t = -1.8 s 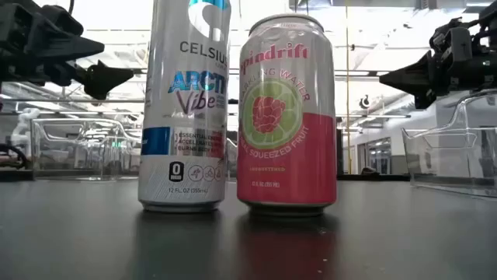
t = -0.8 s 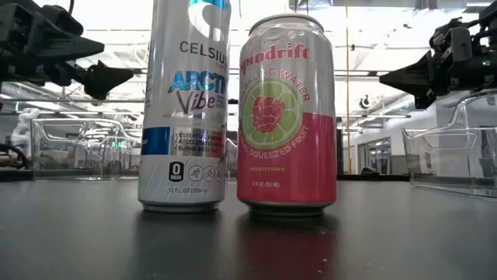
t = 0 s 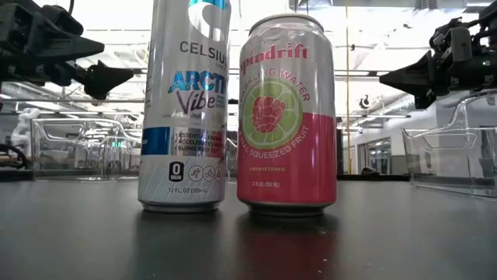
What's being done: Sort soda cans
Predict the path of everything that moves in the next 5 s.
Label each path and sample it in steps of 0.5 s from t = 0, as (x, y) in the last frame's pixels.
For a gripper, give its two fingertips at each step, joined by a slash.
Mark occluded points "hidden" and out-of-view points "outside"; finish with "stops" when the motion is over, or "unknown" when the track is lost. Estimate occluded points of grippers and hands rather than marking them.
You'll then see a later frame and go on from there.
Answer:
robot's right gripper: (378, 79)/(378, 79) (378, 79)/(378, 79) (380, 77)/(380, 77) (376, 77)/(376, 77) (350, 65)/(350, 65) (327, 84)/(327, 84) (296, 94)/(296, 94) (272, 92)/(272, 92) (268, 85)/(268, 85) (277, 99)/(277, 99) (277, 102)/(277, 102)

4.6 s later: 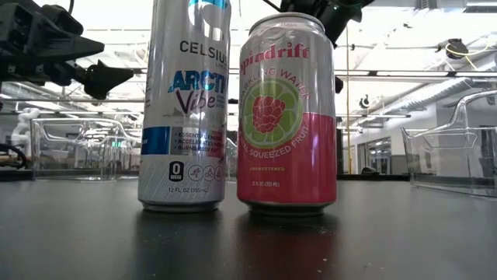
clear plastic bin: (268, 151) (268, 151) (268, 151) (266, 150) (263, 149) (260, 149) (257, 147) stops
robot's right gripper: (279, 101)/(279, 101) (276, 106)/(277, 106) (285, 137)/(284, 136) (281, 156)/(278, 152) (287, 155)/(287, 155) (306, 145)/(305, 145) (306, 142)/(306, 142) (306, 147)/(306, 147) (307, 147)/(307, 147) (303, 145)/(301, 145) (306, 142)/(295, 139)

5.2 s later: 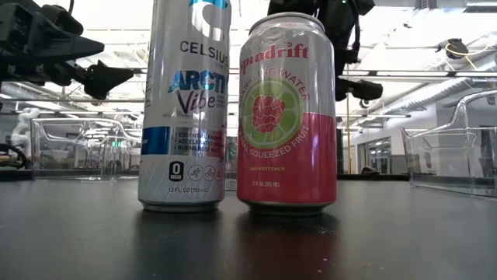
clear plastic bin: (471, 148) (471, 148) (471, 148) (471, 148) (471, 148) (466, 147) (442, 141) (405, 145) (388, 149) (389, 148) (394, 148)
robot's right gripper: (308, 134)/(296, 130) (306, 88)/(300, 86) (327, 92)/(332, 94) (368, 95)/(377, 96) (402, 100)/(421, 99) (415, 155)/(433, 155) (380, 149)/(381, 150) (327, 149)/(327, 149) (314, 159)/(314, 159) (315, 159)/(316, 159) (317, 151)/(318, 151)

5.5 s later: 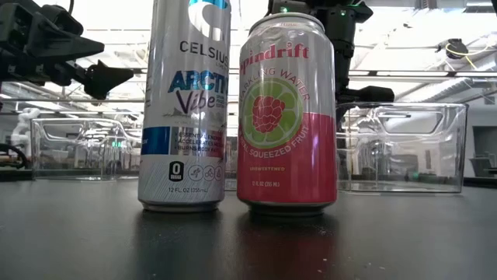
robot's left gripper: (131, 71)/(99, 47) (131, 71)/(99, 47) (131, 71)/(99, 47) (131, 71)/(99, 47) (128, 79)/(107, 29) (130, 76)/(111, 27) (129, 38)/outside (134, 57)/(142, 23) (130, 107)/(154, 92) (135, 126)/(155, 118) (134, 144)/(148, 141)
robot's right gripper: (314, 146)/(319, 147) (311, 132)/(321, 134) (319, 88)/(328, 92) (326, 72)/(336, 77) (347, 64)/(357, 69) (358, 64)/(367, 69) (365, 67)/(374, 72) (368, 71)/(376, 74) (377, 62)/(384, 66) outside outside

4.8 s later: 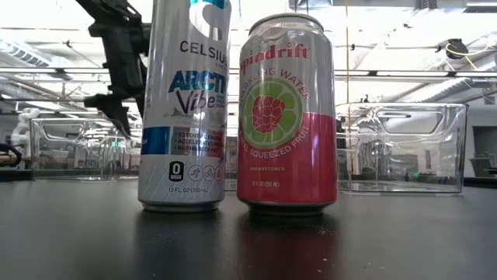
clear plastic bin: (85, 150) (81, 149) (65, 144) (60, 142) (86, 142) (107, 142) (110, 141) (106, 142) stops
robot's left gripper: (133, 139)/(153, 134) (135, 143)/(136, 142) (130, 138)/(130, 138) (133, 135)/(133, 135) (157, 135)/(158, 135) (191, 136)/(191, 136) (184, 140)/(195, 137) (180, 140)/(195, 135) (185, 106)/(200, 98) (185, 83)/(198, 73) (211, 28)/(214, 14)

